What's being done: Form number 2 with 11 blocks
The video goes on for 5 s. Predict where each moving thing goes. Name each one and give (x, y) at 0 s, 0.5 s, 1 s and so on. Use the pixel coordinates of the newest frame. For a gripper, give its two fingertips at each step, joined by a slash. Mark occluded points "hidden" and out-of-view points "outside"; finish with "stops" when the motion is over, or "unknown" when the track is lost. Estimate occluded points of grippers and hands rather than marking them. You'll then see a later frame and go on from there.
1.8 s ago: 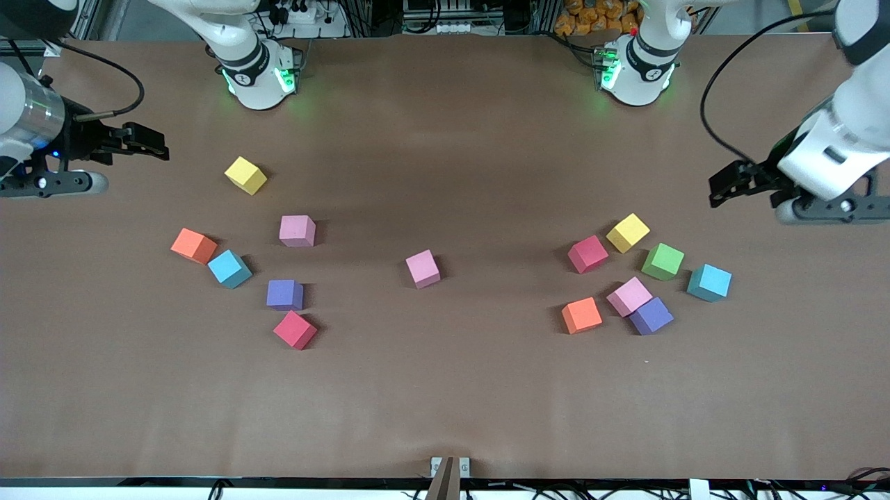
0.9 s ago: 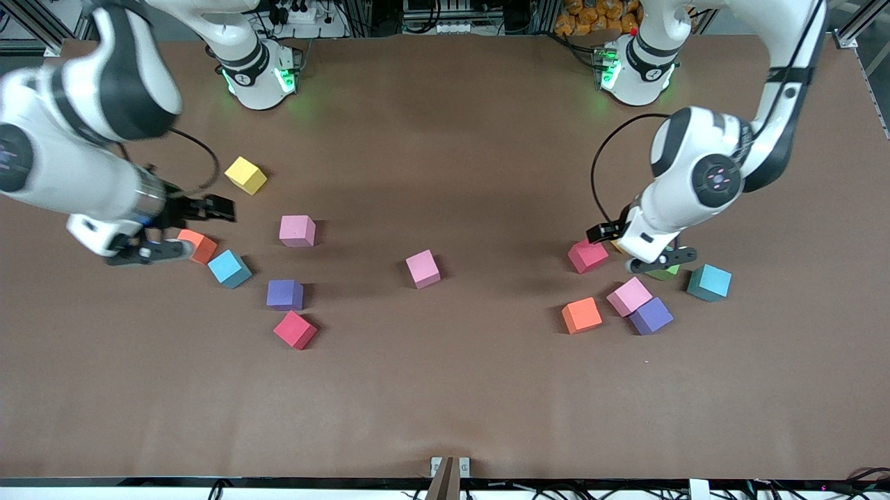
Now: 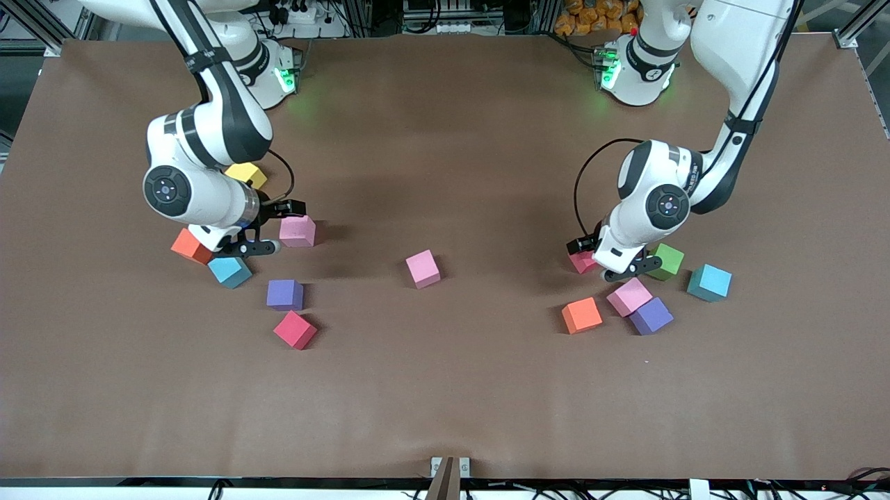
red cube: (588, 254) (587, 254) (567, 243) hidden hidden (458, 128) (448, 128) stops
pink cube: (296, 231) (296, 231) (296, 231) (298, 231) (306, 231) (323, 226) (340, 220) (343, 218) (349, 214) (355, 212) (365, 202)
robot's left gripper: (575, 251)/(609, 240) (578, 256)/(604, 247) (553, 235)/(575, 230) (484, 174)/(506, 170) (459, 136)/(480, 133) (447, 122)/(467, 118) (438, 121)/(458, 119) (434, 127)/(454, 127) (432, 130)/(456, 129) (428, 131)/(462, 129) (454, 151)/(490, 143)
robot's right gripper: (263, 216)/(300, 213) (272, 222)/(307, 220) (280, 229)/(313, 228) (283, 230)/(313, 229) (289, 230)/(311, 229) (311, 223)/(335, 218) (327, 217)/(351, 211) (328, 217)/(352, 211) (334, 214)/(358, 207) (344, 210)/(366, 199) (347, 209)/(367, 194)

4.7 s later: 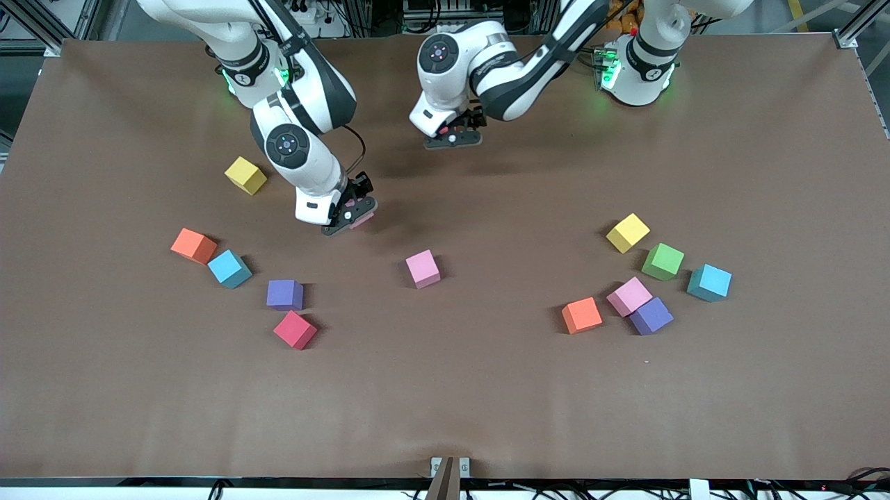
pink cube: (357, 212) (372, 193) (386, 174) (398, 156) (402, 146) (410, 140) (414, 138) (415, 136) stops
robot's left gripper: (437, 133)/(472, 130) (480, 174)/(518, 163) (573, 239)/(614, 227) (587, 279)/(629, 271) (588, 304)/(628, 295) (574, 317)/(611, 307) (569, 321)/(606, 311) (567, 321)/(603, 312) (566, 322)/(602, 313) (572, 321)/(594, 315) (567, 302)/(591, 297)
robot's right gripper: (342, 213)/(363, 200) (360, 197)/(377, 179) (378, 182)/(386, 160) (395, 165)/(397, 143) (398, 155)/(401, 135) (406, 149)/(409, 130) (410, 148)/(413, 129) (411, 146)/(416, 127) (414, 144)/(418, 126) (416, 142)/(421, 124) (419, 144)/(426, 117)

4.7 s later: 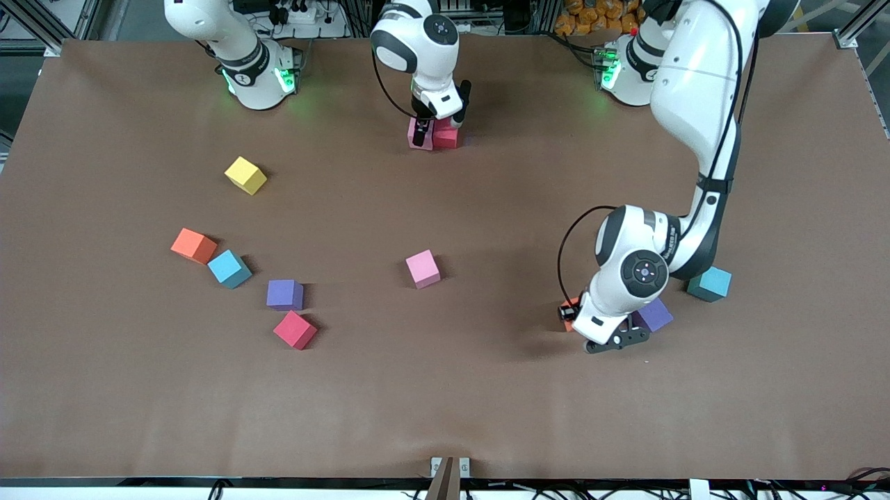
orange cube: (578, 312) (577, 290) (570, 267) (563, 245) (547, 221) (523, 192) (508, 174) (494, 158) (486, 148) (481, 136) (479, 132)
purple cube: (285, 294) (285, 294) (285, 294) (285, 294) (285, 294) (285, 294) (285, 294) (285, 294) (289, 294) (296, 292) (306, 286)
robot's left gripper: (568, 318)/(591, 313) (570, 294)/(595, 289) (573, 282)/(598, 277) (570, 262)/(593, 253) (534, 231)/(551, 214) (523, 204)/(536, 185) (501, 182)/(509, 162) (494, 169)/(498, 149) (487, 158)/(489, 138) (482, 147)/(485, 127) (478, 140)/(482, 121)
robot's right gripper: (418, 143)/(424, 120) (420, 144)/(426, 117) (421, 138)/(428, 110) (405, 152)/(416, 123) (342, 214)/(368, 185) (267, 271)/(305, 251) (266, 286)/(302, 277) (265, 301)/(301, 295) (275, 300)/(305, 296) (286, 298)/(307, 294) (294, 291)/(315, 287)

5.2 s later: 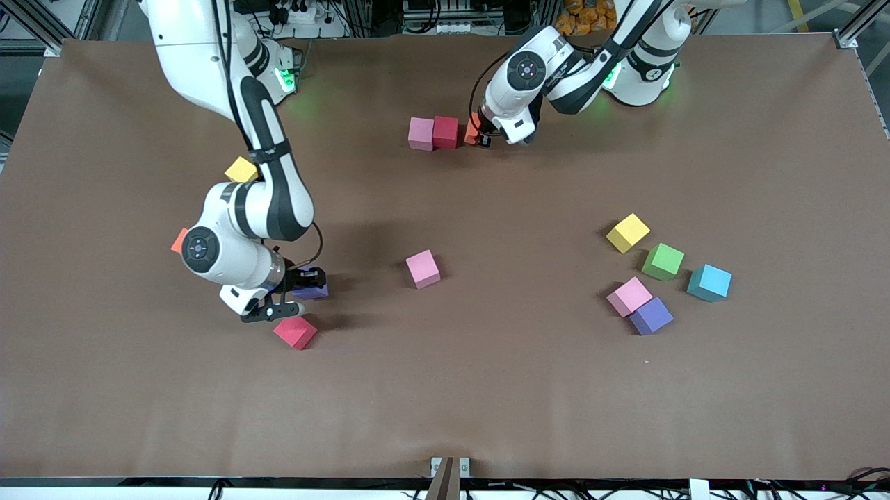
purple cube: (310, 283) (335, 273) (340, 268) (345, 262) (348, 257) (351, 253) (357, 247) (365, 241) (372, 236) (383, 231) (406, 216)
robot's left gripper: (478, 140)/(482, 121) (478, 149)/(481, 131) (475, 154)/(478, 134) (475, 146)/(477, 127) (474, 146)/(476, 126) (471, 147)/(473, 127) (467, 145)/(469, 126) (467, 148)/(470, 125) (468, 153)/(473, 121) (466, 144)/(473, 112) (486, 157)/(494, 123)
robot's right gripper: (301, 287)/(322, 284) (326, 277)/(347, 274) (337, 271)/(359, 269) (338, 267)/(360, 264) (338, 261)/(360, 258) (339, 257)/(361, 254) (348, 250)/(369, 248) (355, 245)/(377, 243) (360, 241)/(382, 239) (373, 233)/(395, 232) (396, 217)/(417, 217)

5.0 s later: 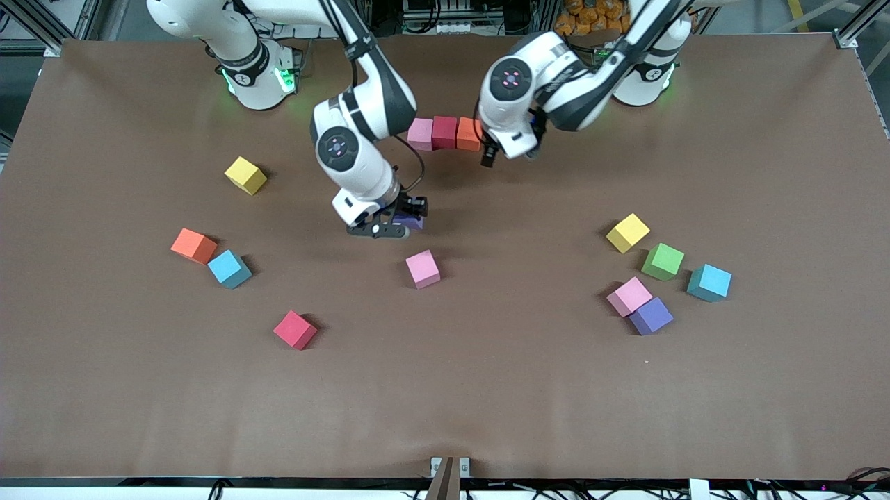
purple cube: (407, 215) (440, 189) (456, 167) (461, 162) (462, 161) stops
robot's left gripper: (487, 158)/(496, 124) (534, 186)/(553, 154) (588, 211)/(614, 183) (626, 213)/(661, 196) (648, 201)/(688, 211) (643, 190)/(672, 219) (628, 193)/(653, 222) (625, 202)/(651, 229) (624, 207)/(655, 230) (616, 211)/(645, 233) (619, 213)/(648, 236)
robot's right gripper: (397, 216)/(418, 216) (431, 186)/(452, 188) (449, 165)/(468, 168) (452, 159)/(471, 163) (454, 159)/(473, 163) (455, 159)/(475, 163) (457, 158)/(476, 161) (450, 155)/(482, 161) (452, 161)/(485, 166) (431, 194)/(466, 195) (403, 234)/(441, 231)

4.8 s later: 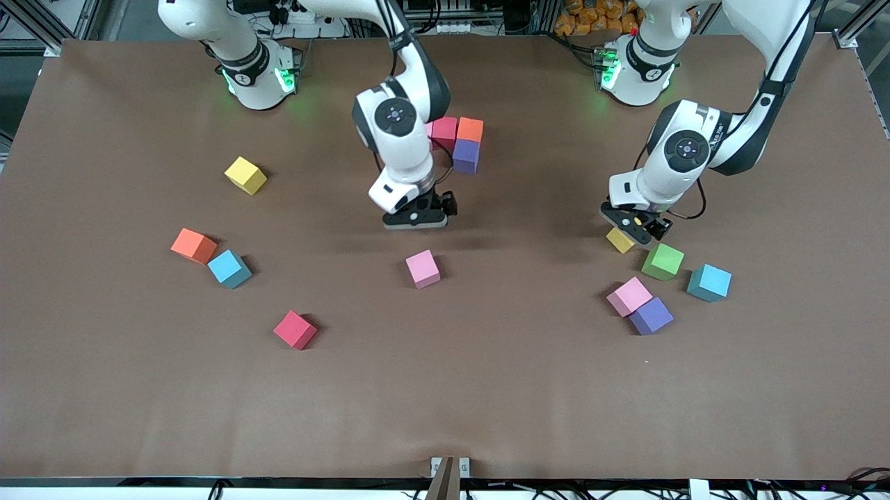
yellow cube: (627, 232) (627, 232) (625, 233) (624, 233) (608, 233) (575, 230) (538, 222) (508, 212) (480, 201) (468, 192) (465, 186)
pink cube: (423, 268) (423, 268) (423, 268) (423, 268) (422, 270) (413, 275) hidden hidden (289, 276) (276, 275) (282, 268)
robot's left gripper: (616, 212)/(645, 235) (617, 216)/(646, 239) (613, 218)/(641, 241) (617, 227)/(634, 241) (603, 229)/(622, 239) (566, 226)/(586, 234) (528, 219)/(549, 224) (494, 209)/(515, 213) (468, 201)/(489, 199) (457, 191)/(477, 189) (454, 185)/(473, 184)
robot's right gripper: (408, 224)/(445, 221) (401, 256)/(439, 249) (405, 273)/(440, 262) (411, 275)/(446, 264) (412, 280)/(440, 270) (405, 286)/(426, 277) (377, 285)/(398, 274) (323, 289)/(344, 275) (286, 289)/(306, 274) (265, 289)/(285, 273) (273, 278)/(293, 265)

